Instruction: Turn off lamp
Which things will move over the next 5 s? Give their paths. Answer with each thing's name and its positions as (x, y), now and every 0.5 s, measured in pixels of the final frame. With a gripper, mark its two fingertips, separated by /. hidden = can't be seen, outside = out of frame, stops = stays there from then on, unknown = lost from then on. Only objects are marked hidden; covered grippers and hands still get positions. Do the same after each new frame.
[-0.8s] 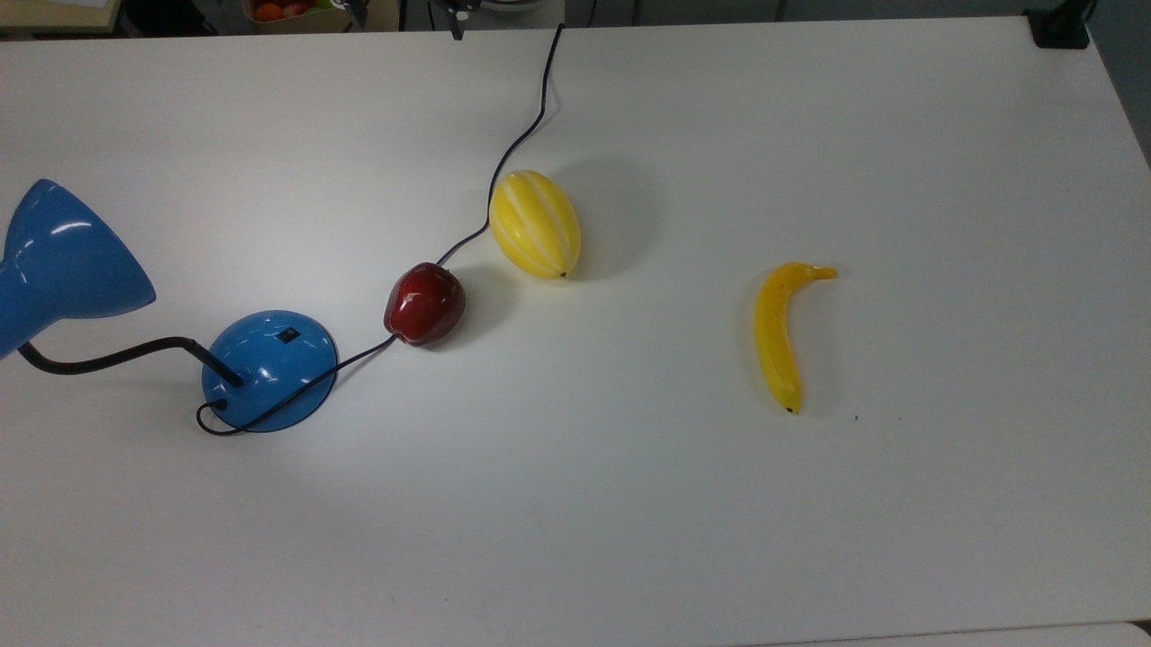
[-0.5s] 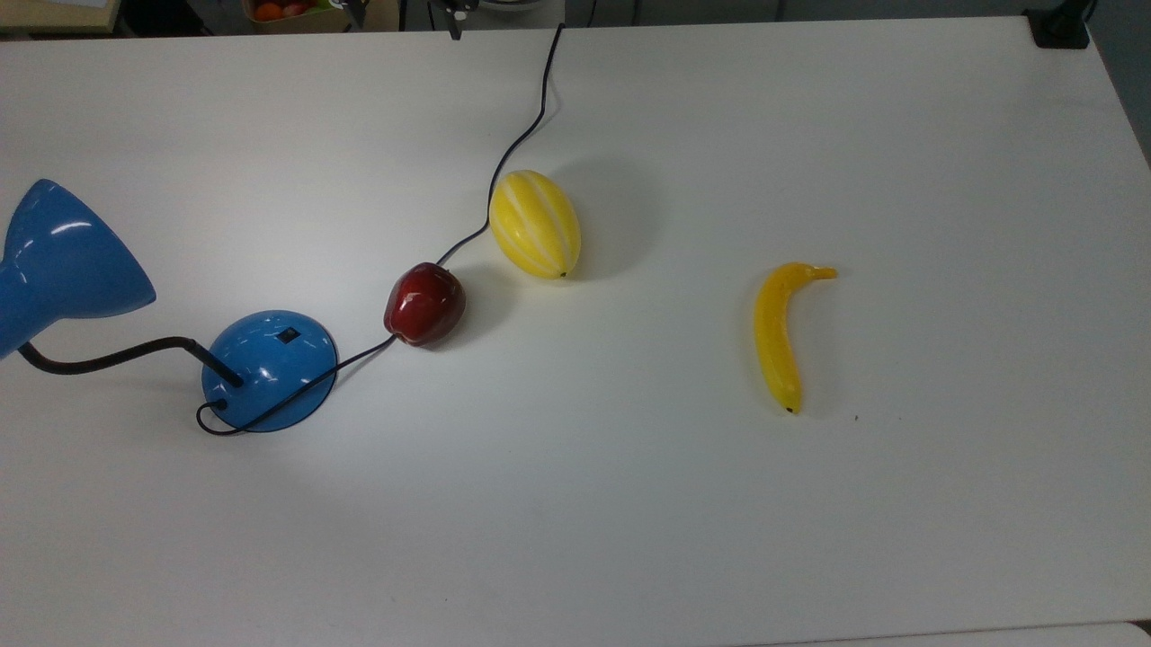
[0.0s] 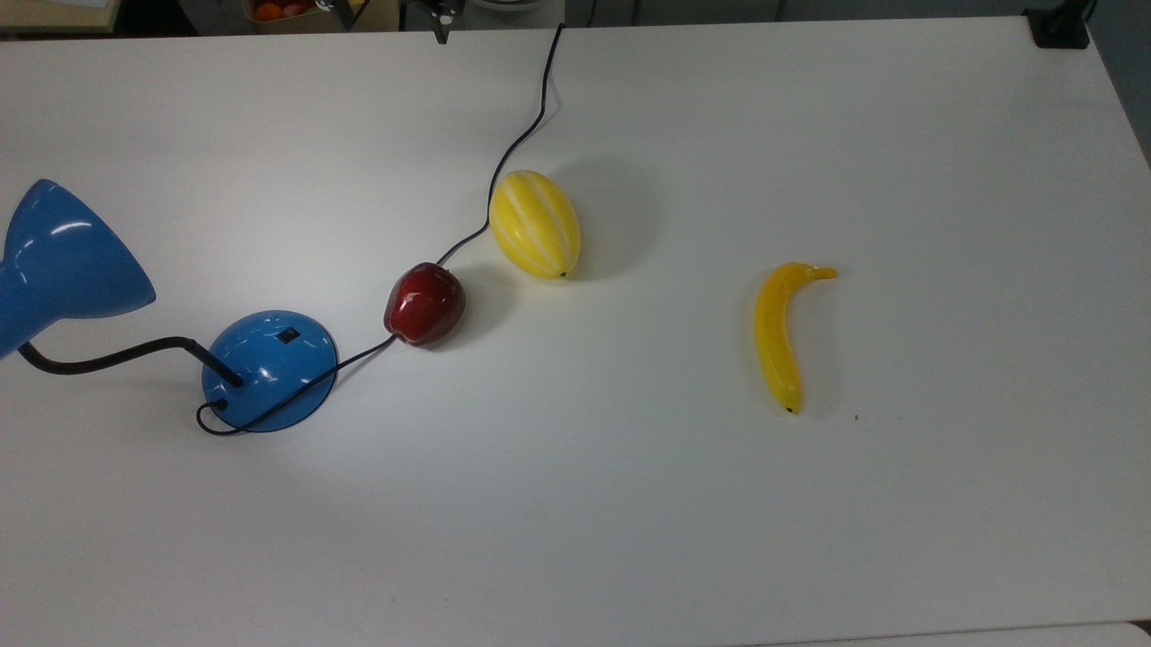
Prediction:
gripper: (348, 25)/(436, 35) (317, 119)/(353, 127) (261, 219)/(261, 220) (254, 232)/(254, 232) (249, 257)/(250, 257) (250, 286)/(250, 287) (272, 310)/(273, 310) (290, 330)/(291, 330) stops

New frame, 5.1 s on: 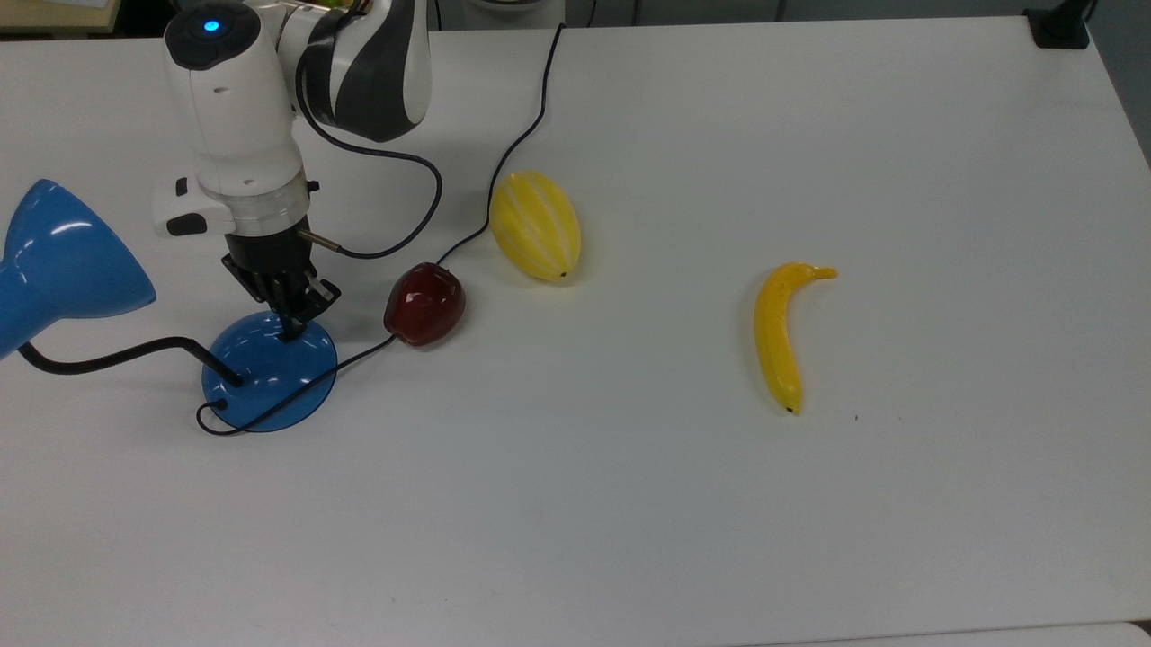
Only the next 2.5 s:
gripper: (298, 332)/(299, 332) (303, 329)/(304, 330) (313, 318)/(314, 318) (333, 248)/(342, 251) (370, 154)/(443, 167) (405, 38)/(494, 38)

